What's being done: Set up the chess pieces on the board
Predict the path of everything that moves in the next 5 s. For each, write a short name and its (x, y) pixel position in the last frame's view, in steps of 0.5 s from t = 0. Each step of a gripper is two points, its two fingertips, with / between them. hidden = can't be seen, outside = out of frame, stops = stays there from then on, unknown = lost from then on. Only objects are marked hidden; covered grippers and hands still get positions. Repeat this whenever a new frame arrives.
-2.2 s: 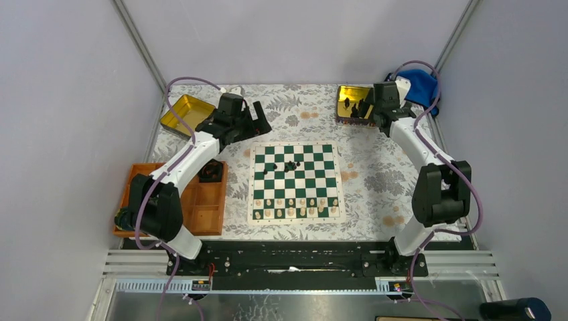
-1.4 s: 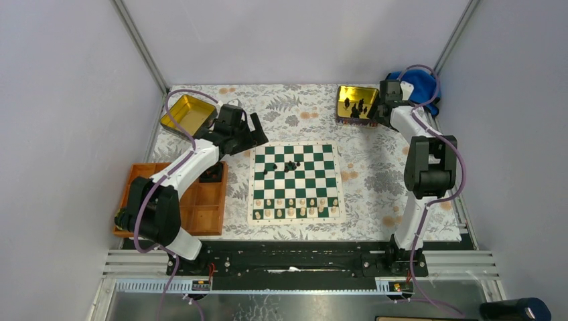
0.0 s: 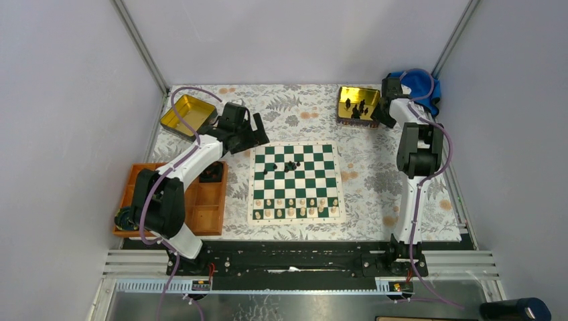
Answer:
gold tin holding black chess pieces: (359, 106) (367, 109) (371, 120) (373, 134) (375, 144) stops
robot's left gripper: (246, 147)/(267, 140) (244, 148)/(265, 141) (240, 156)/(261, 148) (239, 166)/(260, 157) (240, 164)/(260, 156) (240, 165)/(260, 157) (245, 151)/(261, 144) (256, 150)/(260, 148) (258, 152)/(260, 151) stops
robot's right gripper: (377, 121)/(386, 126) (384, 124)/(386, 125) (390, 141)/(390, 141) (395, 155)/(395, 155) (395, 164)/(395, 164) (392, 164)/(400, 167) (373, 132)/(384, 135) (347, 138)/(347, 138) (335, 144)/(335, 144) (323, 145)/(324, 145) (311, 146)/(316, 145)

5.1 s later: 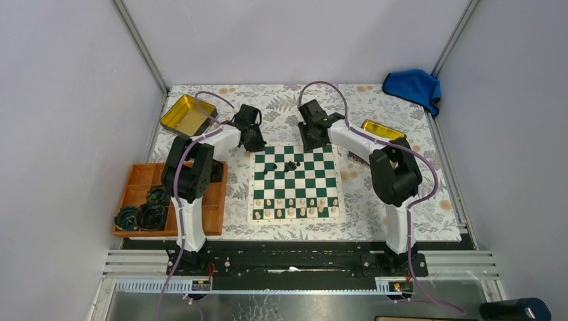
black chess pawn: (298, 164) (298, 164) (298, 164) (298, 164) (298, 164) (298, 164) (298, 164) (299, 164) (301, 163) (316, 160) (324, 159)
robot's right gripper: (307, 148)/(313, 147) (297, 159)/(304, 156) (296, 159)/(303, 157) (297, 162)/(303, 160) (297, 164)/(302, 162) (297, 160)/(299, 159) (296, 161)/(300, 159) (298, 163)/(300, 162) (300, 162)/(301, 161) (315, 156)/(315, 155) (327, 159)/(328, 158)

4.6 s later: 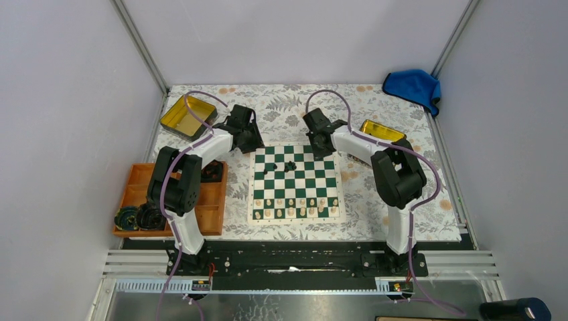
robot's left gripper: (254, 148)/(262, 145) (252, 147)/(260, 144) (251, 145)/(259, 142) (251, 148)/(259, 145) (250, 149)/(259, 145) (250, 148)/(259, 145) (246, 151)/(261, 145) (242, 154)/(262, 146) stops
robot's right gripper: (321, 156)/(321, 156) (327, 157)/(328, 157) (330, 155)/(330, 155) (327, 155)/(328, 155) (325, 156)/(330, 155) (325, 153)/(332, 152) (312, 153)/(324, 150) (295, 156)/(307, 152) (290, 162)/(302, 158) (292, 166)/(301, 162) (292, 164)/(298, 162)

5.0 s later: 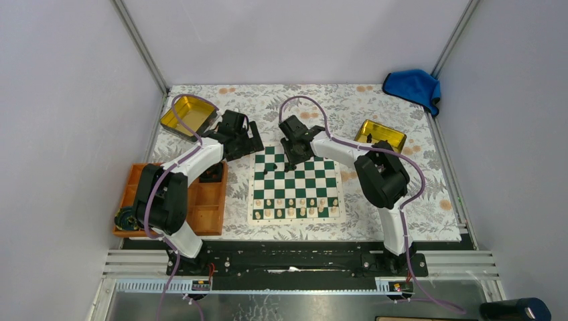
black chess piece: (294, 167) (295, 167) (297, 166) (307, 155) (314, 144) (317, 146) (317, 146) (317, 146) (317, 146) hidden hidden
robot's right gripper: (292, 164)/(297, 162) (295, 164)/(296, 164) (297, 164)/(298, 163) (307, 152)/(308, 152) (314, 142)/(314, 142) (318, 143)/(319, 143) (316, 144)/(319, 144) (315, 144)/(321, 143) (305, 141)/(315, 138) (288, 163)/(299, 158) (283, 166)/(294, 161)

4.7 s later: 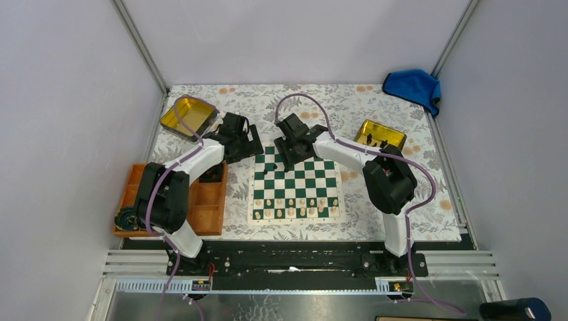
black chess piece: (287, 168) (287, 168) (287, 168) (287, 168) (287, 168) (287, 168) (287, 161) (307, 145) (324, 137) (327, 143) (328, 146)
robot's right gripper: (286, 164)/(297, 160) (283, 166)/(294, 161) (283, 169)/(293, 165) (281, 168)/(289, 164) (283, 167)/(287, 165) (285, 166)/(286, 166) (284, 159)/(285, 158) (313, 133)/(314, 133) (325, 135)/(326, 135) (327, 139)/(329, 139) (328, 143)/(329, 143)

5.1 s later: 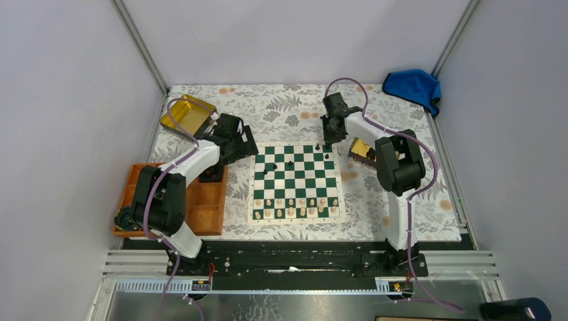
black chess pawn: (290, 163) (290, 163) (290, 163) (290, 163) (290, 163) (290, 163) (290, 163) (290, 163) (293, 163) (303, 160) (316, 158)
robot's right gripper: (328, 143)/(329, 143) (324, 144)/(331, 143) (322, 135)/(330, 134) (292, 148)/(301, 145) (288, 156)/(296, 153) (287, 162)/(295, 159) (289, 163)/(293, 161) (291, 163)/(291, 163) (293, 162)/(293, 162) (304, 158)/(305, 158) (317, 156)/(318, 156)

